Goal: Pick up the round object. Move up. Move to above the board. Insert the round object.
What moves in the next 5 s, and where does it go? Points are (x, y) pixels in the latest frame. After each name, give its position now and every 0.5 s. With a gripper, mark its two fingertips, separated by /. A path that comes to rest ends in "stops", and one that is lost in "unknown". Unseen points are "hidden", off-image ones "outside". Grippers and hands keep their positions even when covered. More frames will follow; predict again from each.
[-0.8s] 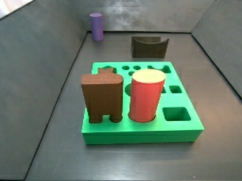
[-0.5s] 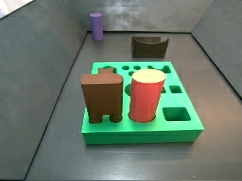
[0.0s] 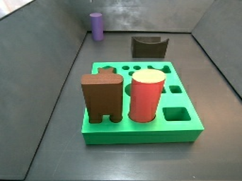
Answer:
purple cylinder: (97, 27) (97, 27) (97, 27) (97, 27) (97, 25) (97, 21) (97, 16) (95, 6) (94, 2) hidden hidden
gripper: (116, 3)/(94, 3) (111, 10)/(91, 11) (108, 20)/(88, 20) (103, 22)/(94, 22) (102, 22)/(94, 22) (102, 20)/(93, 20) (102, 10)/(93, 11) outside outside outside outside

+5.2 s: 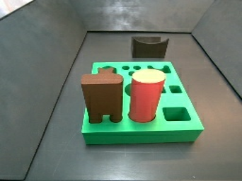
purple cylinder: hidden hidden hidden hidden (119, 2) (121, 5) (121, 9) (126, 23) (133, 40) (138, 56) (138, 63)
gripper: outside outside outside outside outside outside outside (138, 4)/(117, 5) (144, 29)/(124, 31) (149, 47)/(131, 48) (148, 53)/(130, 54)

